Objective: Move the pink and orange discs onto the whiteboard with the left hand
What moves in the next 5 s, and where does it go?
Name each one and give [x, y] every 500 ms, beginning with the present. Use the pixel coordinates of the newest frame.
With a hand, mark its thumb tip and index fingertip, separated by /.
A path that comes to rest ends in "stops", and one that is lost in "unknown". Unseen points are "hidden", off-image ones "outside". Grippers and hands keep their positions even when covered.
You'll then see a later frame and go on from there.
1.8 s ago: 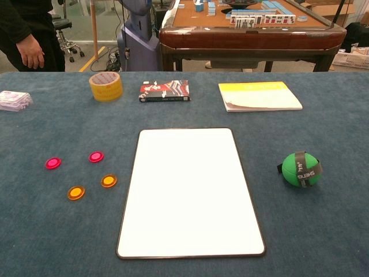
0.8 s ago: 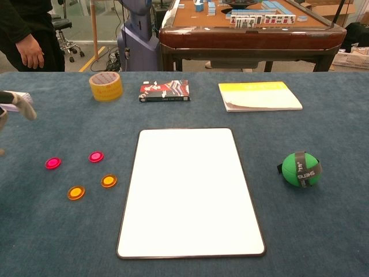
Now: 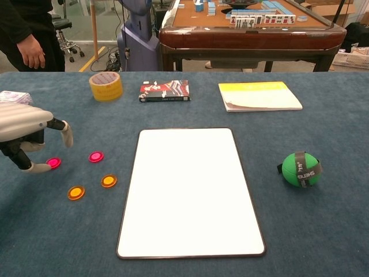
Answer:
pink disc: [53, 163] [53, 163] [53, 163] [53, 163] [53, 163] [52, 165] [54, 163] [87, 154] [122, 171] [144, 192] [158, 208]
left robot hand: [50, 167]/[69, 145] [47, 170]/[64, 150] [48, 171]/[63, 153] [49, 171]/[62, 154] [49, 172]/[60, 156] [49, 172]/[57, 158] [51, 169]/[59, 157] [83, 162]/[93, 147] [117, 181]/[130, 163] [138, 202]/[154, 183] [148, 215]/[168, 195]

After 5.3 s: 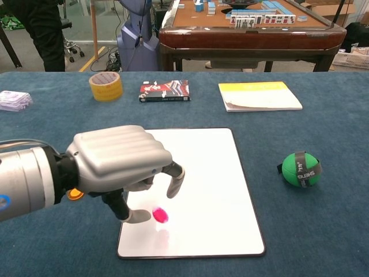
pink disc: [160, 215] [161, 226] stops
pink disc: hidden hidden [96, 156] [96, 156] [96, 156] [96, 156] [97, 157] [99, 157] [124, 159] [141, 171] [146, 179]
left robot hand: [149, 216]/[171, 196] [133, 200]/[156, 179] [100, 168]/[114, 152] [95, 162]/[107, 147] [96, 162]/[106, 147] [94, 164]/[104, 150] [95, 164]/[103, 151] [98, 164]/[105, 151] [122, 168]/[132, 153] [138, 181]/[150, 165] [142, 190]/[156, 173]

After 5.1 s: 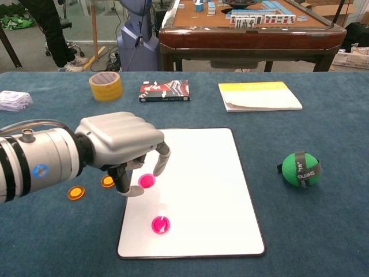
pink disc: [146, 181] [150, 196] stops
orange disc: [76, 193] [76, 193] [76, 193] [76, 193] [76, 193] [76, 193] [76, 193] [78, 190] [95, 170] [132, 139] [153, 134]
left robot hand: [142, 191]/[156, 175] [134, 189]/[152, 170] [93, 189]/[110, 171] [74, 196]/[91, 177] [67, 200]/[82, 183] [68, 202]/[81, 185] [69, 202]/[82, 186] [73, 198]/[84, 183] [90, 178]/[100, 162] [128, 147]/[135, 132] [150, 141]/[156, 128]

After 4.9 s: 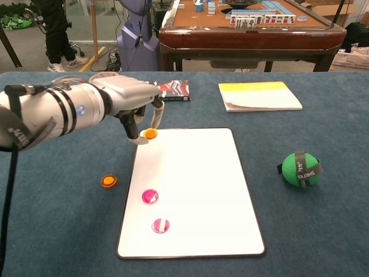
orange disc: [150, 134] [165, 134] [165, 146] stops
orange disc: [109, 181] [109, 181] [109, 181] [109, 181] [109, 181] [109, 181] [109, 181] [109, 181] [109, 181] [108, 181] [118, 168]
left robot hand: [147, 141]/[153, 128] [162, 141]/[168, 128] [146, 138]/[159, 121] [111, 154]/[127, 136] [103, 178]/[120, 159] [104, 187]/[116, 169] [108, 190]/[119, 174] [109, 190]/[120, 173] [106, 190]/[115, 174] [107, 189]/[114, 174] [117, 176]/[123, 161]

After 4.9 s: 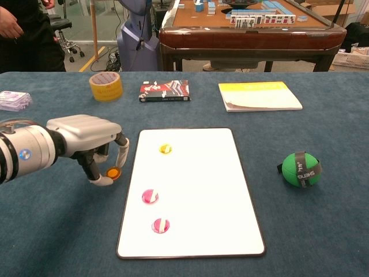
orange disc: [113, 173] [143, 153] [168, 147] [177, 149] [176, 151] [175, 156] [177, 162] stops
left robot hand: [112, 181]/[118, 167] [142, 161]/[148, 146] [168, 155]/[173, 140] [176, 156]/[182, 142] [176, 158]/[181, 144] [173, 160]/[181, 144] [165, 158]/[178, 138] [123, 151]/[141, 128] [47, 146]/[67, 115] [0, 144]/[19, 109] outside

